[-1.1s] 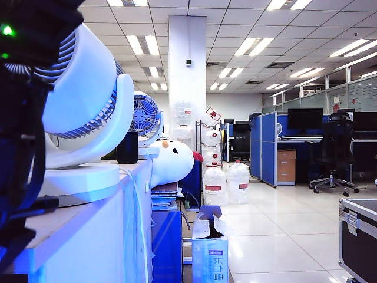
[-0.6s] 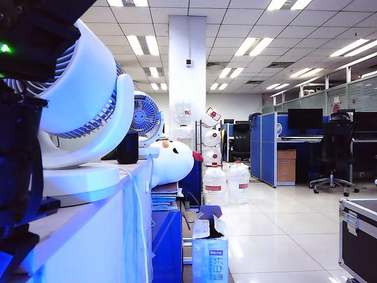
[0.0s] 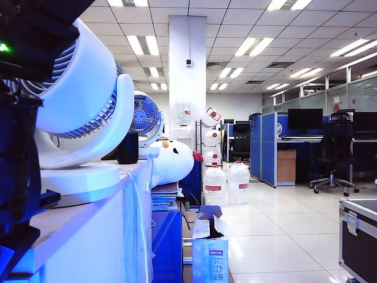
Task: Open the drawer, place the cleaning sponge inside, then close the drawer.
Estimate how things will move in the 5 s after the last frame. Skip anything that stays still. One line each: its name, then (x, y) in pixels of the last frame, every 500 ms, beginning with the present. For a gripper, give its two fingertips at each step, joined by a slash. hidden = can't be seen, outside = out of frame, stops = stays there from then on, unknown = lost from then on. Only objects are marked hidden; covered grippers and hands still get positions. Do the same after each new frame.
robot's right gripper: outside outside outside outside outside outside (2, 126)/(5, 127) outside outside outside (316, 75)/(318, 75)

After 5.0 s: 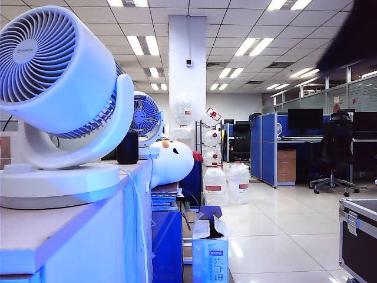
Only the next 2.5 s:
robot's right gripper: (317, 71)/(319, 71) (330, 161)/(331, 160) (337, 188)/(339, 188) (343, 91)/(345, 91) outside outside

